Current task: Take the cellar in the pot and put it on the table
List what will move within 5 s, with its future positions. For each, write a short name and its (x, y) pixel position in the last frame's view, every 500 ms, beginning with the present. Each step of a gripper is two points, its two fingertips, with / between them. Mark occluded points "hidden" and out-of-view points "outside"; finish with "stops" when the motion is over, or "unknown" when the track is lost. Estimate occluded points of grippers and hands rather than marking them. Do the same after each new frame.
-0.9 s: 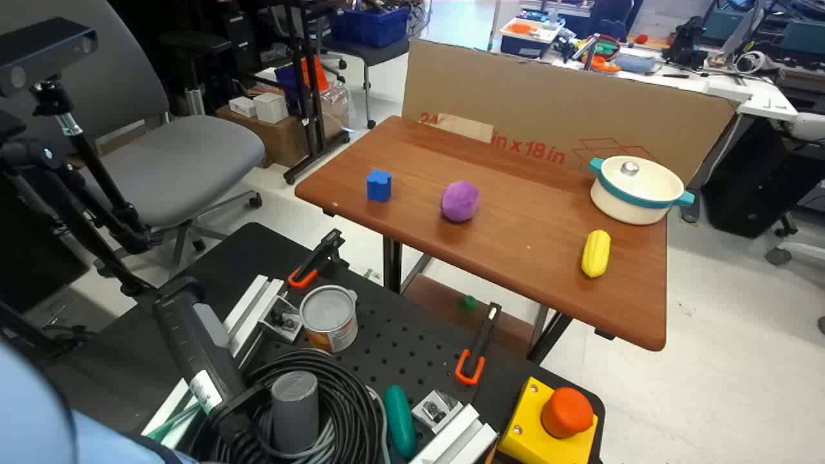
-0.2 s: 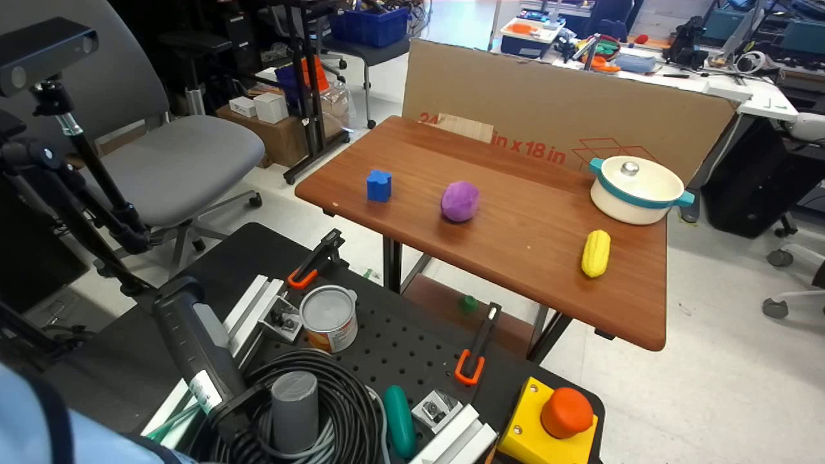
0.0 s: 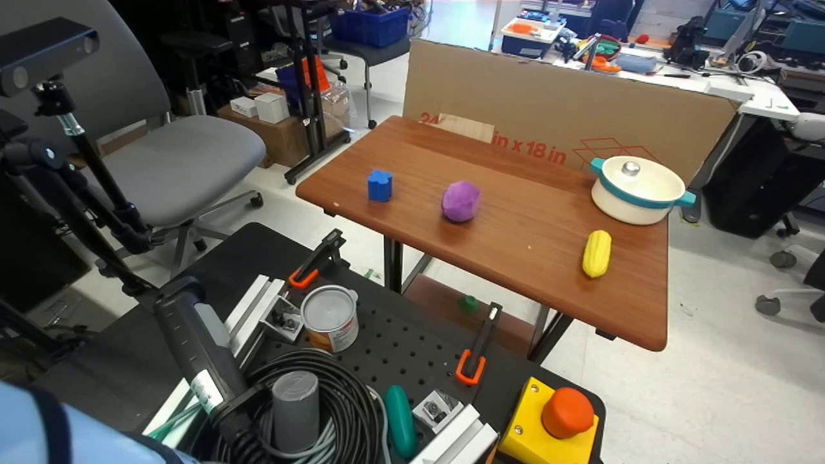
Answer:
salt shaker with silver cap: (625, 186) (625, 186) (625, 186) (625, 186) (625, 186) (625, 186) (625, 186) (625, 186) (625, 186) (634, 173) (617, 93)
gripper: outside outside outside (746, 69)/(687, 31) (724, 133)/(673, 95) (697, 168)/(652, 132) (672, 165)/(633, 132) (658, 171)/(621, 139) (646, 180)/(624, 160) (648, 169)/(636, 159) (663, 75)/(650, 67)

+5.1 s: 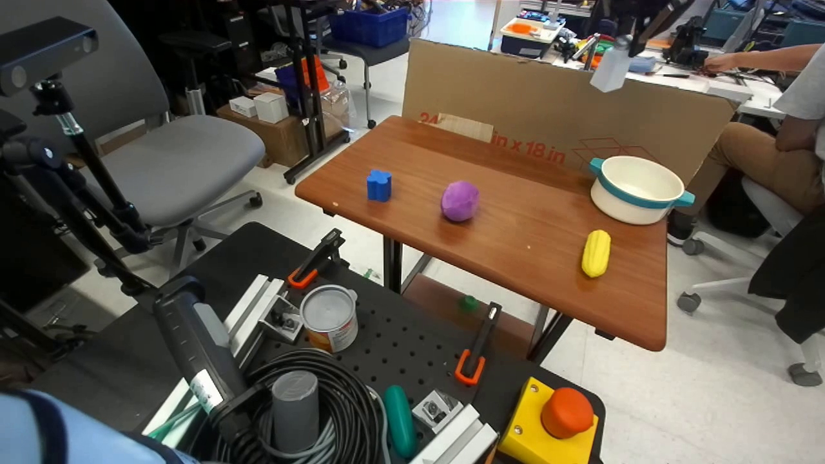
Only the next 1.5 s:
salt shaker with silver cap: (611, 67) (586, 107) (562, 146) (539, 183)
gripper: (634, 55)/(621, 46) (551, 90)/(539, 82) (553, 148)/(540, 139) (558, 177)/(546, 168)

